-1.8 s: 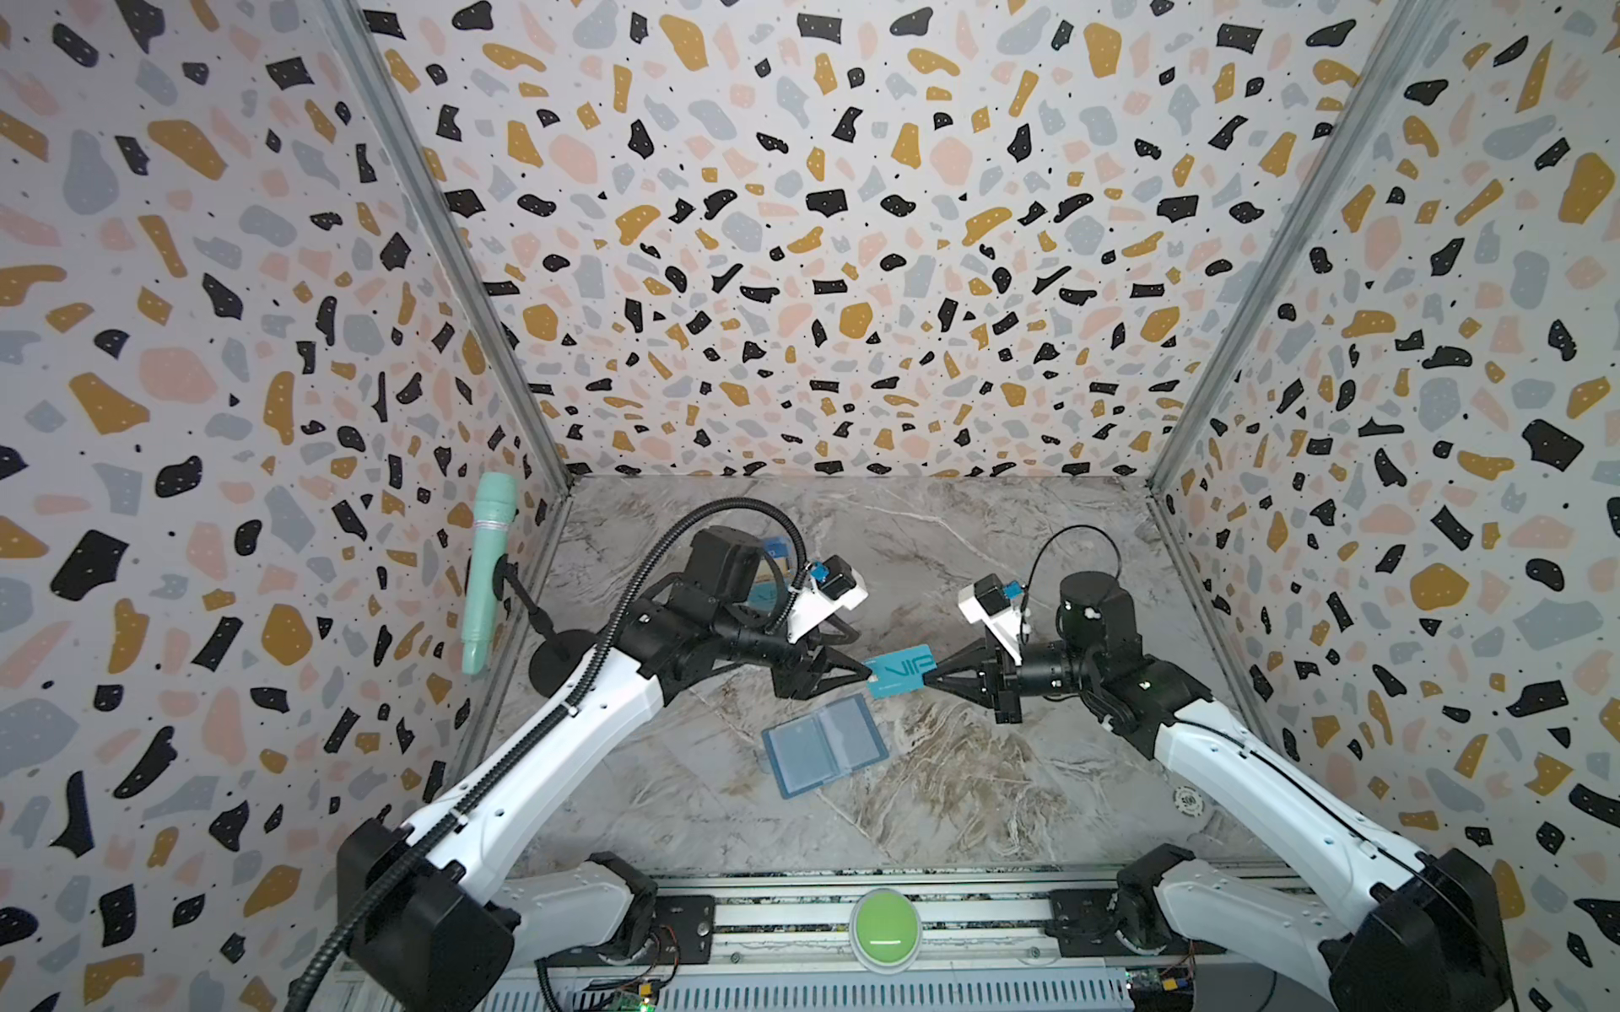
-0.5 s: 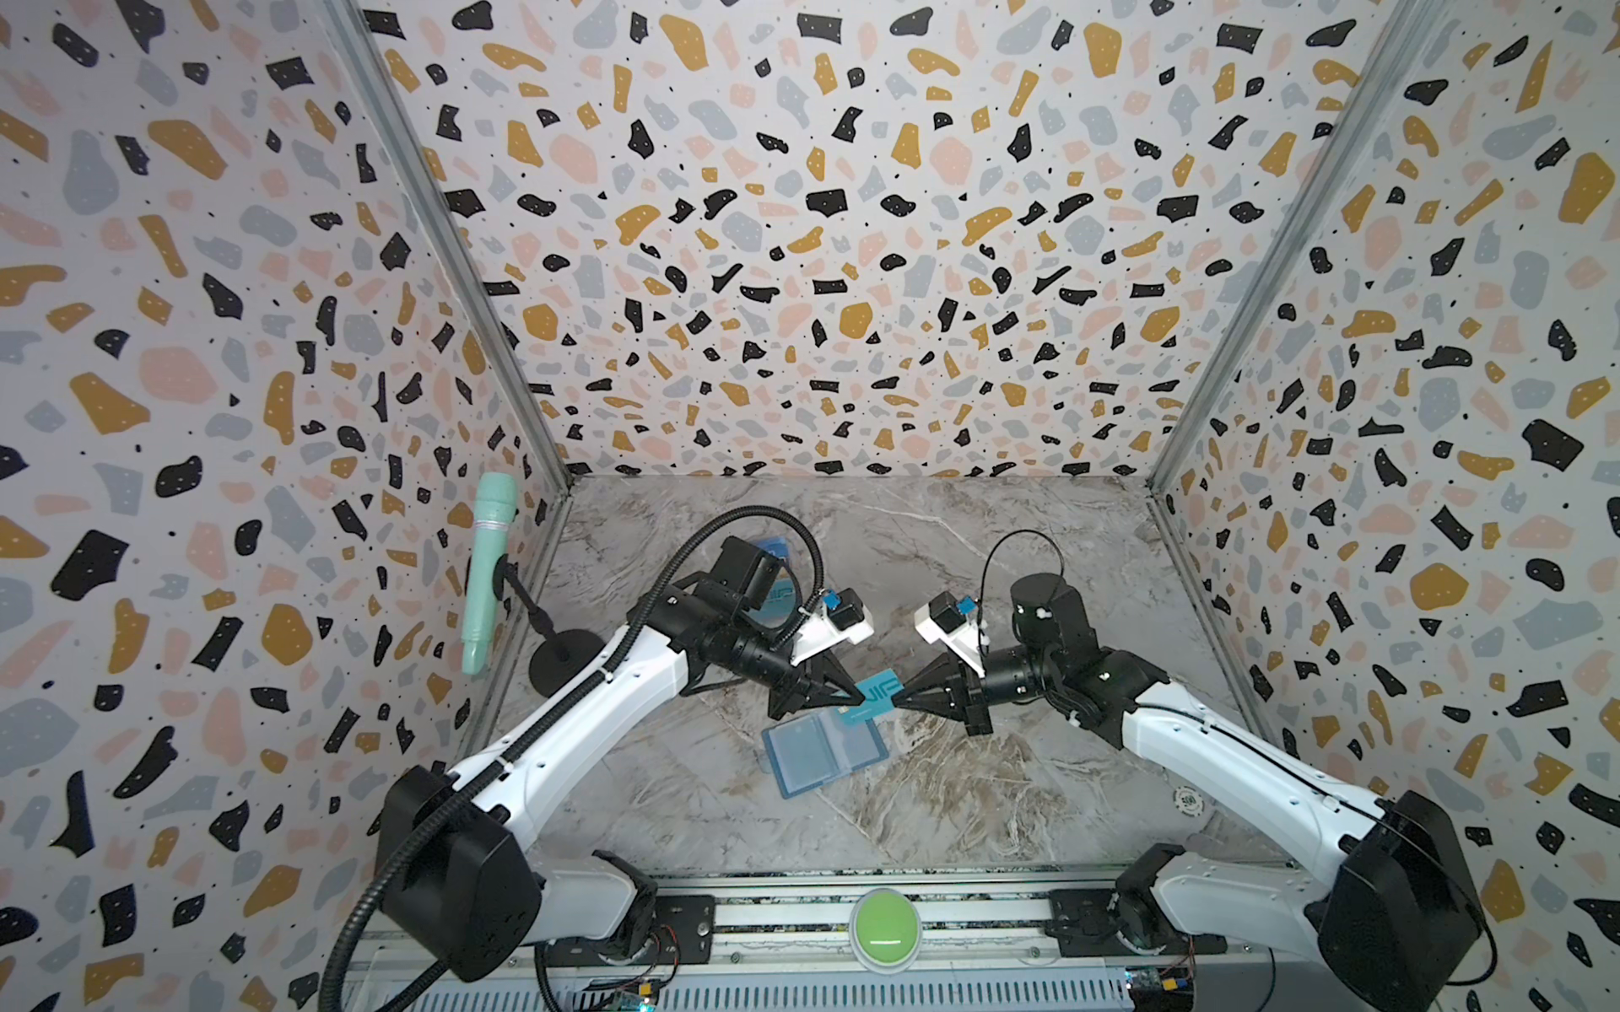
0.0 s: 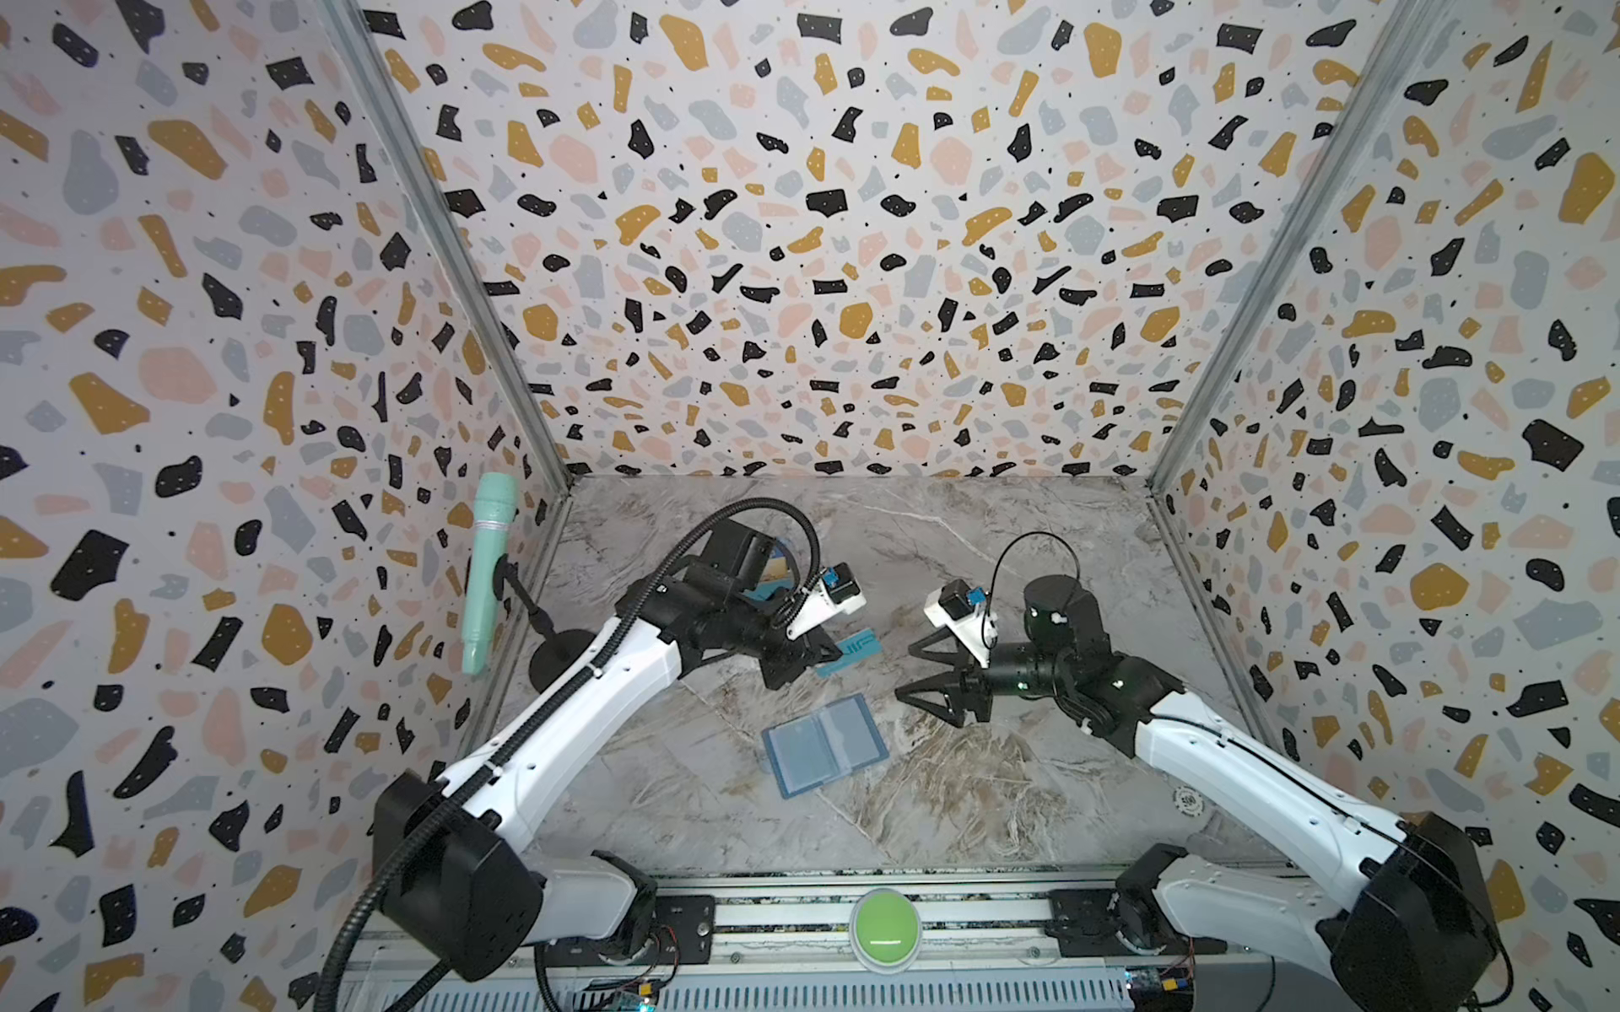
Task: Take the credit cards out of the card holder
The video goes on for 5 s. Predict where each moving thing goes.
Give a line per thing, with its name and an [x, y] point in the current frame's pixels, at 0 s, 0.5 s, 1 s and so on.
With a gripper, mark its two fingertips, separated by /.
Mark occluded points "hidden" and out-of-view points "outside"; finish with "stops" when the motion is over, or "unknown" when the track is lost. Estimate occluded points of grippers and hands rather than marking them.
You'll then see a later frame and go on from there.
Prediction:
teal credit card: [845, 653] [777, 589] stops
robot's left gripper: [837, 654]/[838, 654] [778, 584]/[778, 584] [768, 581]/[768, 582] [766, 584]/[767, 584] [766, 585]/[766, 585] [765, 584]/[765, 584] [763, 580]/[766, 590] [759, 555]/[767, 574] [728, 486]/[758, 507] [699, 584]/[737, 588] [753, 687]/[782, 690]
robot's right gripper: [898, 692]/[911, 653] [911, 673]/[932, 639] [919, 674]/[942, 641] [920, 679]/[942, 646] [919, 680]/[942, 647] [919, 681]/[941, 648] [919, 681]/[941, 648] [919, 677]/[943, 646] [923, 665]/[955, 638] [900, 677]/[935, 650] [861, 701]/[895, 673]

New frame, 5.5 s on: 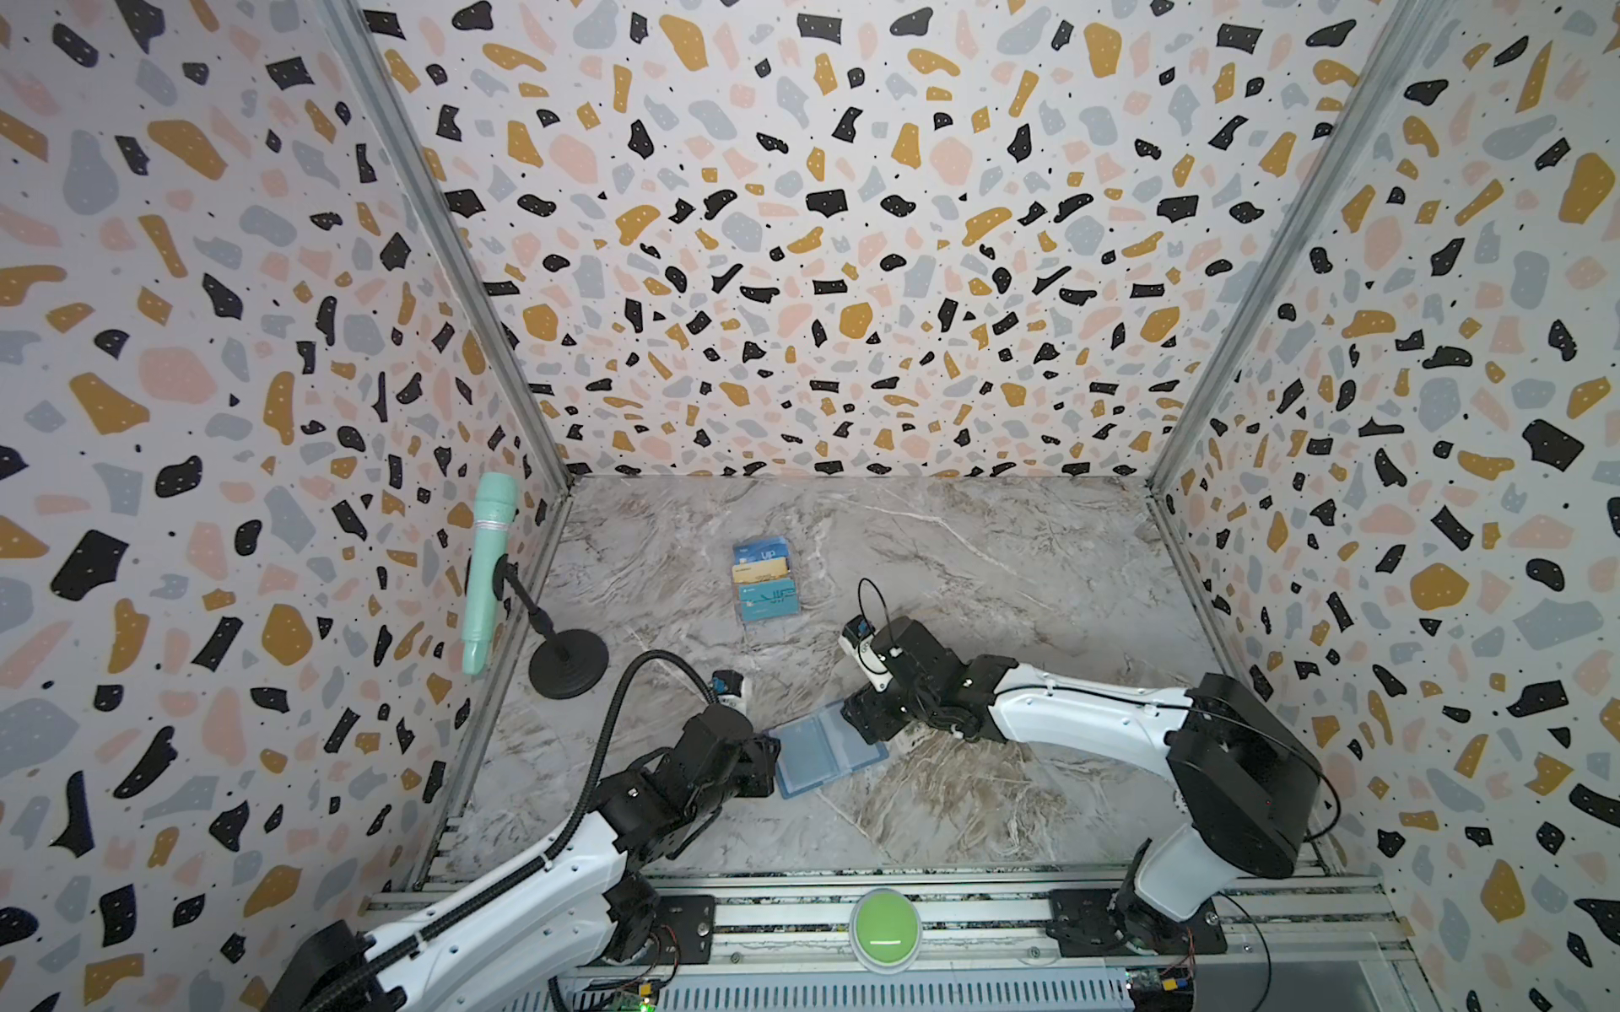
robot's right gripper: [842, 710]/[878, 685] [800, 742]/[835, 711] [788, 761]/[822, 727] [792, 756]/[821, 727] [802, 749]/[824, 727] [838, 729]/[862, 709] [872, 709]/[898, 691] [862, 700]/[888, 683] [821, 718]/[842, 704] [817, 731]/[834, 722] [815, 741]/[831, 734]

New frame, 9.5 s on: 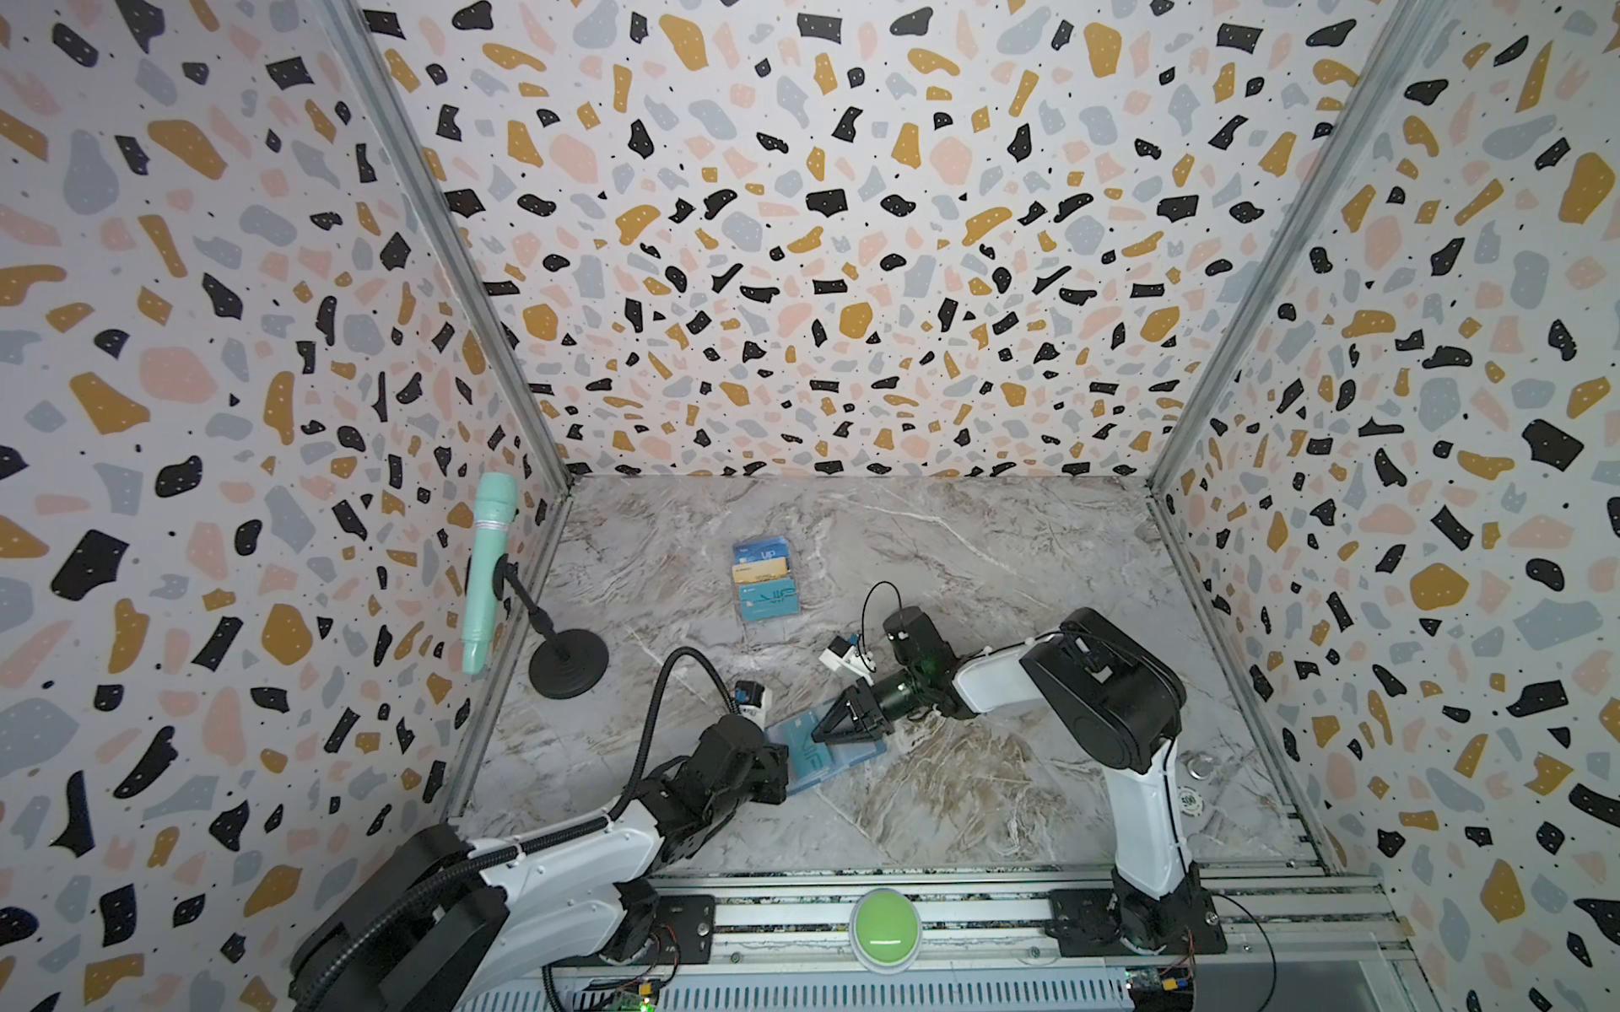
teal VIP card: [805, 744] [807, 742] [810, 739] [820, 737] [831, 737] [840, 730] [848, 724] [863, 713] [877, 695] [885, 702] [881, 721]
robot's left gripper: [784, 753]/[787, 753] [784, 753]/[787, 753] [784, 753]/[787, 753] [784, 752]/[787, 752] [785, 751]/[788, 752] [785, 751]/[789, 751] [785, 751]/[789, 751] [778, 750]/[785, 751] [778, 714]/[809, 722] [848, 661]/[869, 687] [858, 690]/[865, 709]
robot's right gripper: [815, 734]/[820, 737] [801, 737]/[808, 740] [816, 732]/[819, 736] [822, 729]/[824, 731] [832, 734]/[833, 735] [842, 725]/[842, 725] [854, 719]/[855, 719] [867, 708]/[867, 708] [886, 697]/[887, 697] [895, 707]/[895, 706] [888, 724]/[888, 724]

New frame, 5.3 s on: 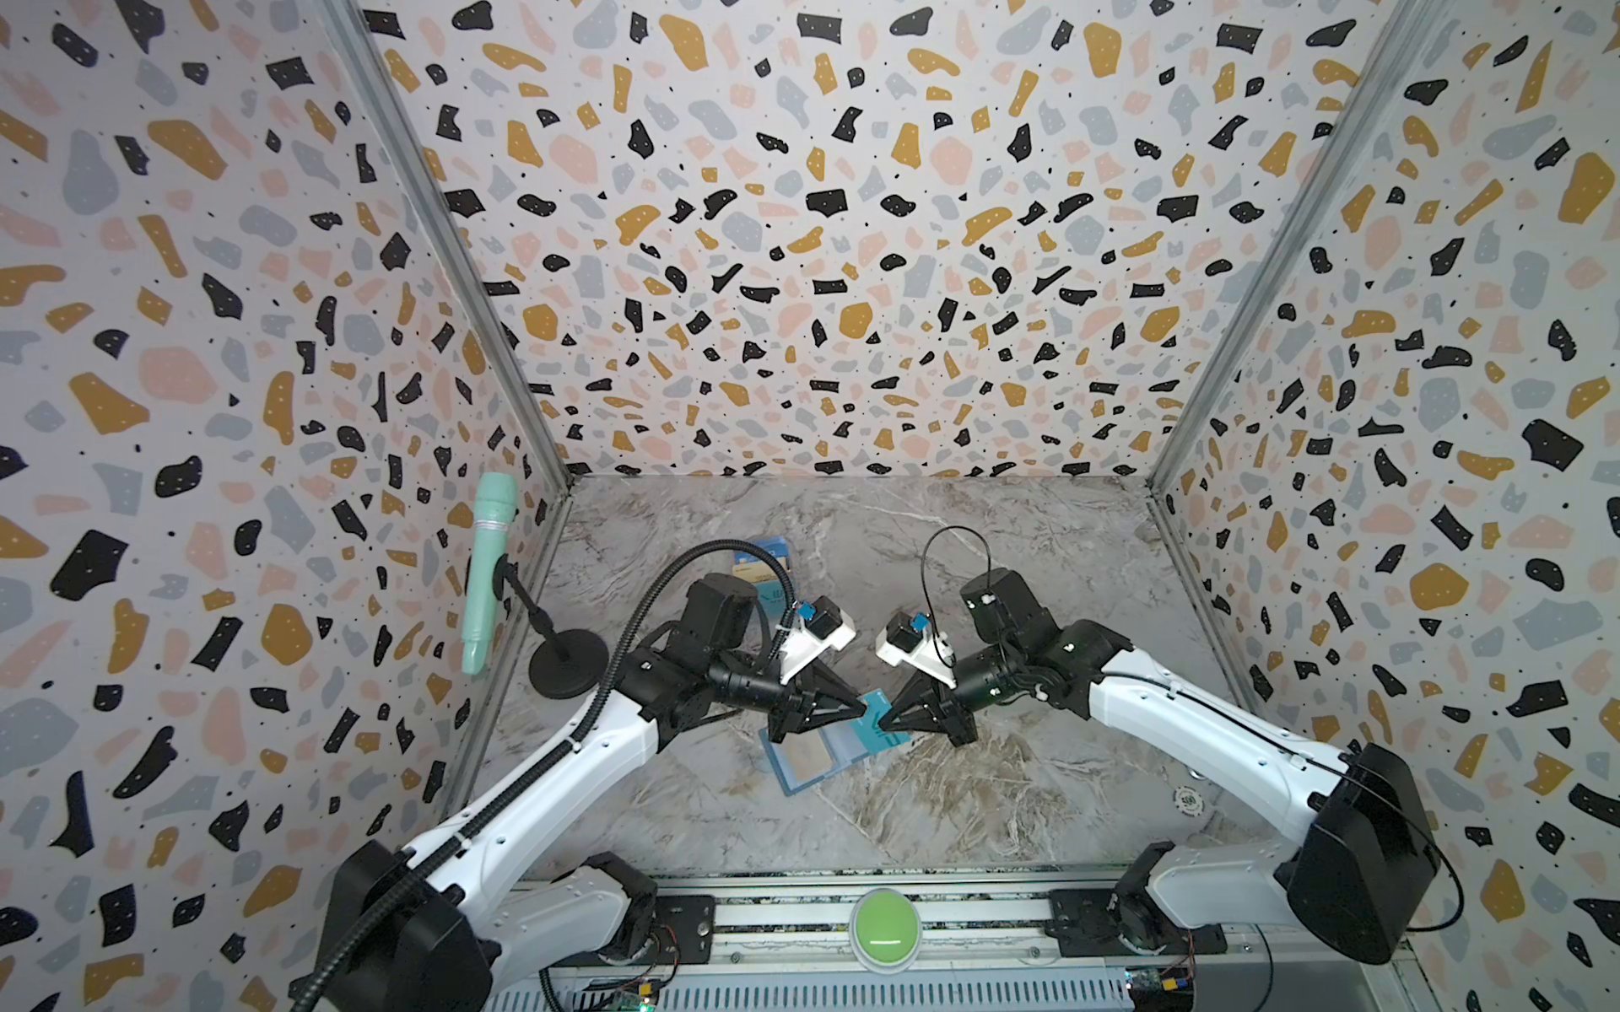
teal VIP card: [878, 724] [880, 694] [879, 647] [871, 630] [869, 635] [880, 663] [885, 688] [868, 700] [861, 705] [861, 706] [840, 668]
robot's left gripper: [862, 703]/[864, 711] [866, 699]/[867, 700] [855, 633]/[855, 634] [838, 616]/[838, 616] [833, 618]/[835, 621] [842, 603]/[858, 628] [855, 670]/[861, 694] [854, 690]/[855, 707] [856, 699]/[856, 702] [855, 703]/[856, 703] [839, 662]/[839, 662]
robot's right gripper: [880, 725]/[880, 725] [888, 719]/[892, 685] [906, 697]/[909, 675] [897, 656]/[895, 642] [882, 640]/[882, 640] [902, 652]/[902, 652] [902, 693]/[902, 693] [886, 703]/[886, 703] [881, 707]/[881, 707] [880, 706]/[880, 702] [911, 675]/[928, 641]

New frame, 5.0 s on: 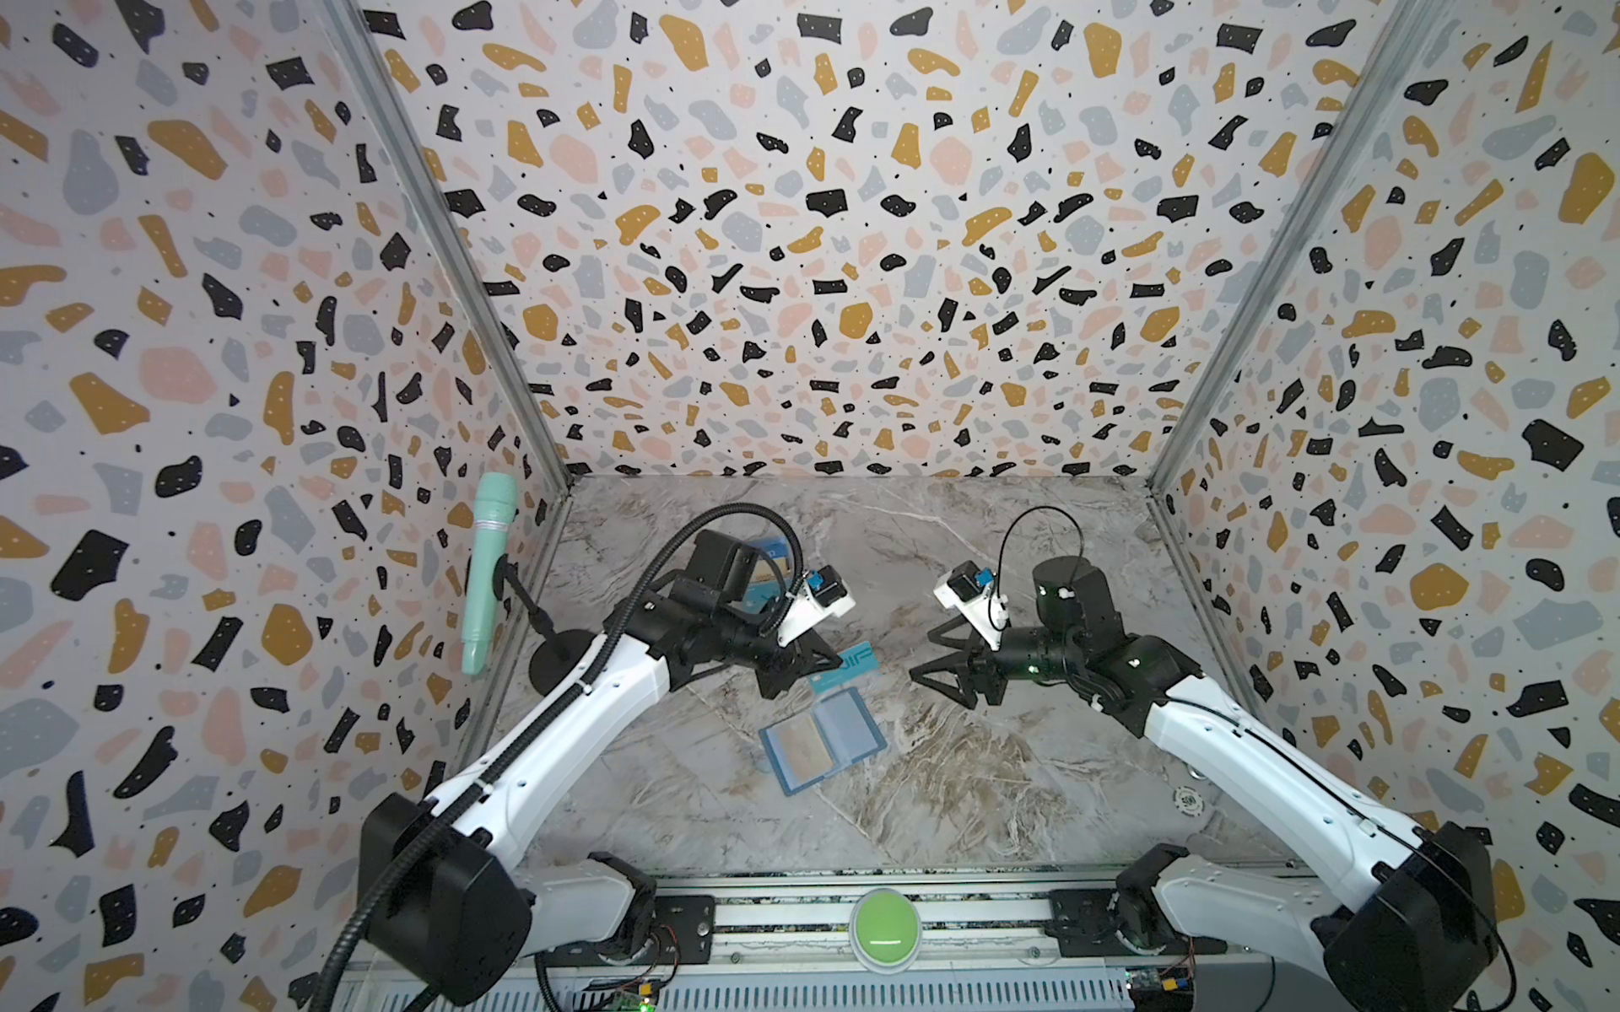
teal VIP card: [840, 668] [785, 597] [774, 597] stops
robot's left gripper: [839, 662]/[839, 662] [791, 590]/[791, 590] [780, 590]/[780, 590] [780, 578]/[780, 578] [771, 578]/[771, 579] [772, 586]/[772, 587] [772, 591]/[772, 591] [772, 592]/[774, 600] [771, 586]/[775, 598] [750, 549]/[764, 570] [702, 571]/[736, 582]

